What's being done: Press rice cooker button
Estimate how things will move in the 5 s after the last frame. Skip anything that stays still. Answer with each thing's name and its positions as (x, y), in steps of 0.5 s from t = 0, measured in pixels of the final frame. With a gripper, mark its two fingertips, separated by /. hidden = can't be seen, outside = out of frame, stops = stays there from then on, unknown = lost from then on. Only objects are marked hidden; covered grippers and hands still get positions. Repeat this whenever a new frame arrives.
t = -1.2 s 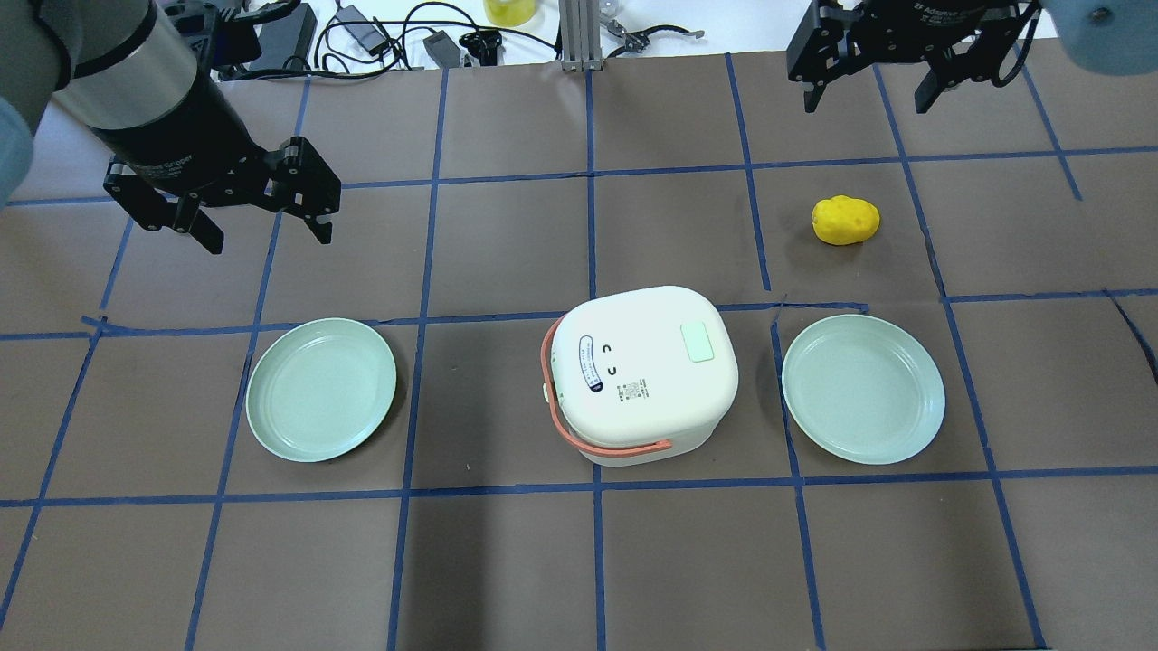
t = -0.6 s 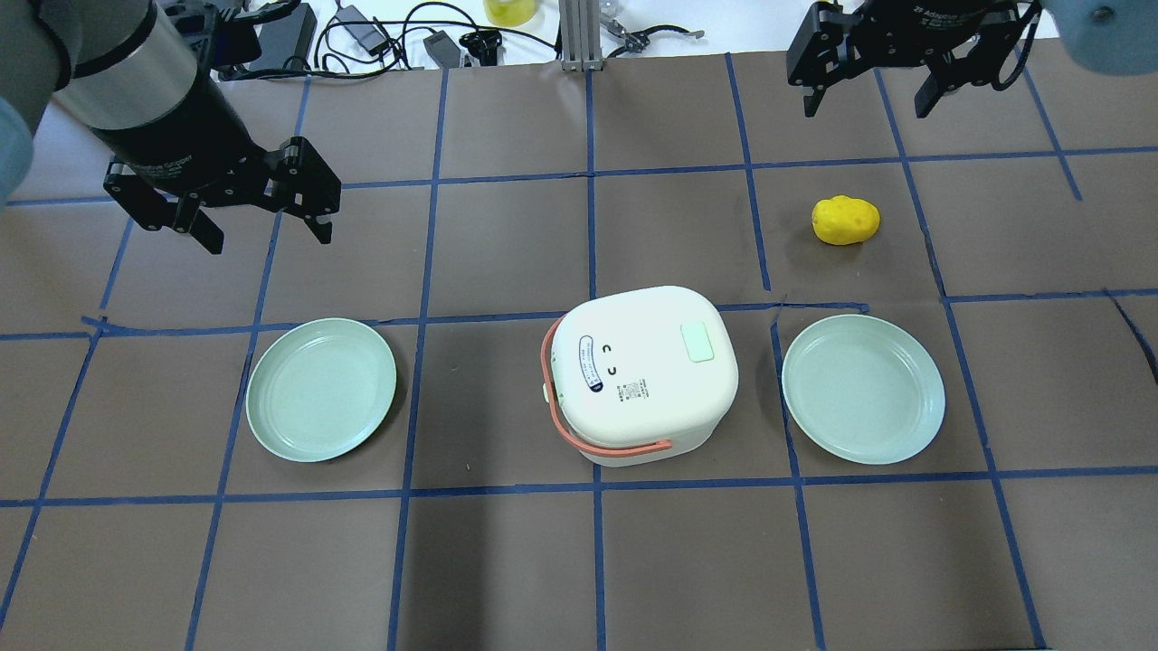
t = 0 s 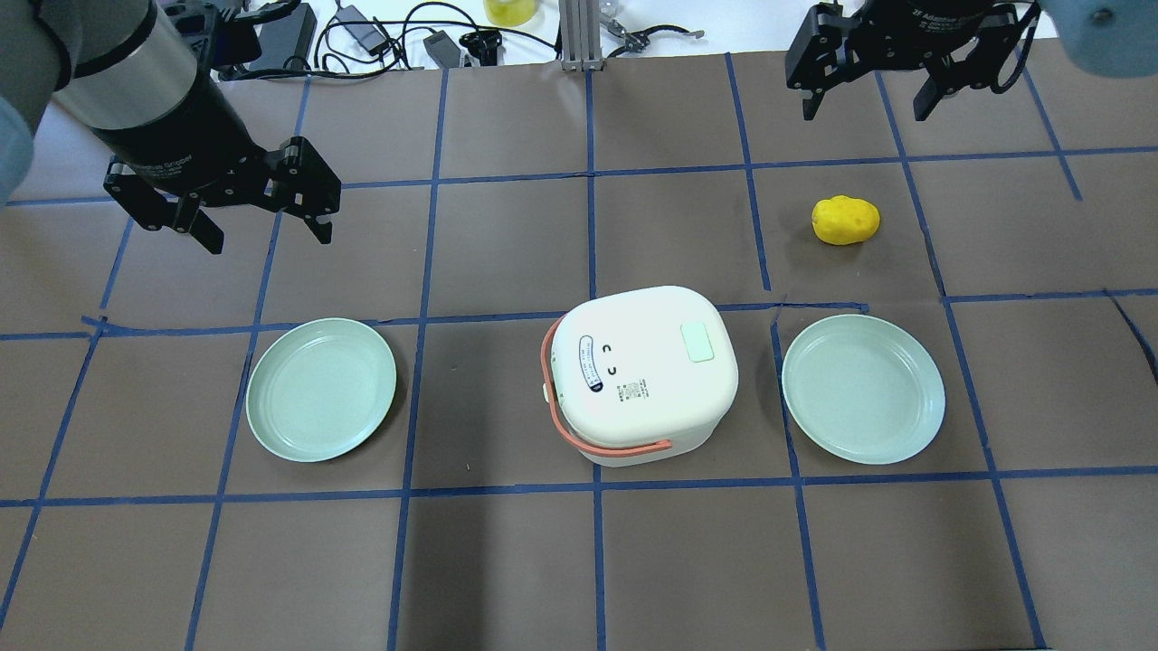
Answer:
robot's right gripper: (812, 110)/(915, 111) (812, 112)/(915, 113) (812, 113)/(915, 114) (800, 124)/(902, 126) (722, 217)/(812, 217) (717, 307)/(733, 306) (705, 347)/(705, 346) (697, 339)/(697, 338) stops

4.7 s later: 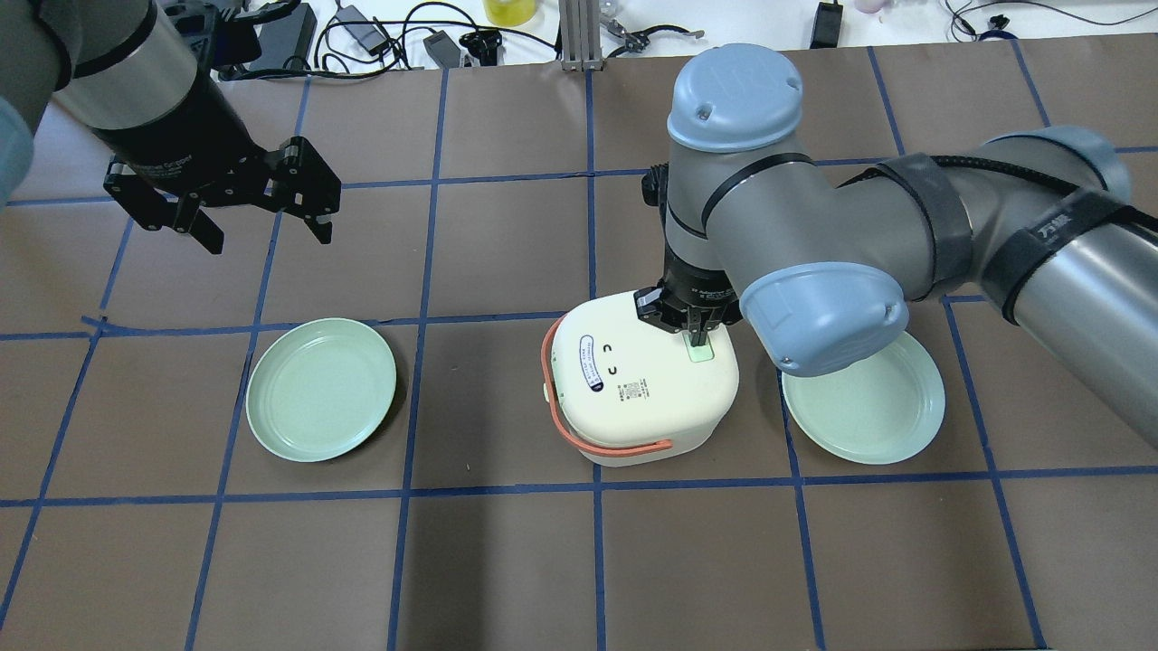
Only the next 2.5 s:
robot's right gripper: (698, 337)/(698, 337) (697, 338)/(697, 338) (697, 337)/(699, 337) (691, 268)/(736, 263) (746, 167)/(843, 164) (836, 94)/(939, 90)

